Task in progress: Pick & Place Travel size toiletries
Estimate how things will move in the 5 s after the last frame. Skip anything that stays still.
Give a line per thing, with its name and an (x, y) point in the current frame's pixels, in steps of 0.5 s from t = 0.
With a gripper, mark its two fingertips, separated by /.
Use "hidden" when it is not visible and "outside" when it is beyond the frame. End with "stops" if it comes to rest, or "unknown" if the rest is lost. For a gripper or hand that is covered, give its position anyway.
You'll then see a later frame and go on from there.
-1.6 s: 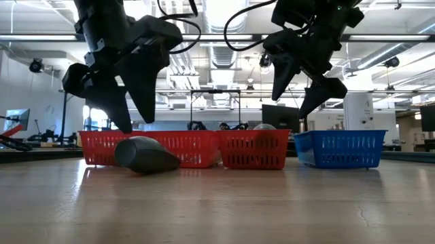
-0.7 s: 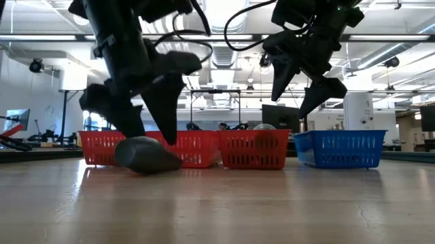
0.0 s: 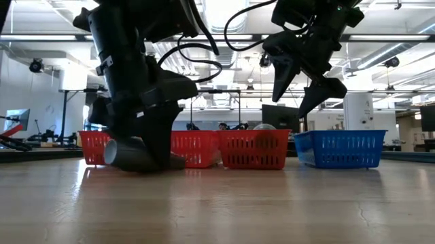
dark grey toiletry bottle: (142, 155) (173, 97) (202, 50) (217, 47) (211, 55) (214, 37) (232, 18) (238, 7) (239, 4) (239, 5) (238, 9)
robot's left gripper: (149, 167)/(168, 166) (164, 123)/(180, 113) (211, 54)/(219, 45) (228, 49)/(237, 40) (213, 71)/(226, 60) (208, 37)/(220, 19) (235, 23)/(242, 2) (239, 17)/outside (240, 17)/outside (240, 17)/outside (239, 20)/outside
robot's right gripper: (274, 102)/(297, 118) (275, 90)/(296, 109) (249, 21)/(266, 62) (236, 15)/(251, 56) (238, 20)/(254, 57) (259, 26)/(278, 55) outside/(256, 35) outside/(248, 25) outside/(243, 20) outside/(242, 21) outside/(242, 21)

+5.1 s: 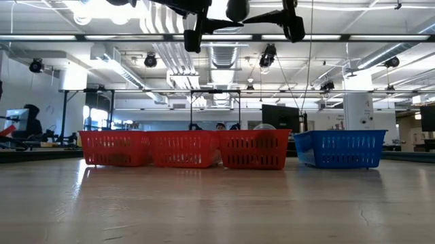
dark grey toiletry bottle: (238, 9) (238, 11) (238, 12) (238, 12) (239, 12) (249, 33) (247, 80) (244, 98) (241, 117) (239, 131) (239, 131)
robot's left gripper: (238, 22)/outside (238, 24)/(245, 2) (238, 25)/(245, 3) (239, 25)/(245, 2) (239, 25)/outside (222, 36)/(234, 6) (197, 37)/(211, 11) (196, 41)/(210, 17) (192, 48)/(206, 25) (166, 56)/(178, 35) (126, 50)/(137, 29)
robot's right gripper: outside/(242, 22) outside/(233, 28) outside/(239, 28) (227, 2)/(236, 26) (228, 5)/(236, 26) (237, 26)/(248, 45) (235, 71)/(251, 89) (234, 98)/(252, 115) (232, 102)/(255, 123) (232, 67)/(255, 95) outside/(279, 25)

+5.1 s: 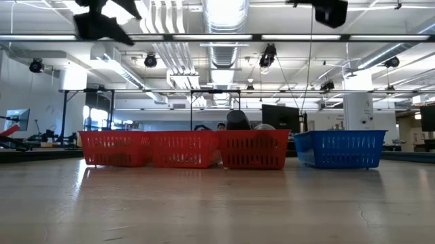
robot's left gripper: (132, 42)/(140, 19) (150, 35)/(147, 6) (129, 51)/(128, 30) (115, 78)/(112, 54) (113, 92)/(110, 68) (111, 73)/(103, 46) (110, 75)/(102, 48) stops
robot's right gripper: outside/(284, 9) outside/(297, 1) (323, 5)/(314, 33) (318, 25)/(312, 56) (321, 54)/(320, 90) (338, 22)/(319, 62) (344, 25)/(320, 55) (346, 23)/(319, 56) (345, 25)/(320, 55) outside/(333, 29) (374, 3)/(349, 23)

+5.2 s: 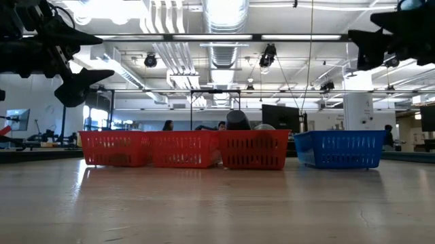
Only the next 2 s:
robot's right gripper: (371, 15)/(348, 31) (368, 42)/(346, 56) (370, 41)/(344, 58) (373, 39)/(342, 60) unknown

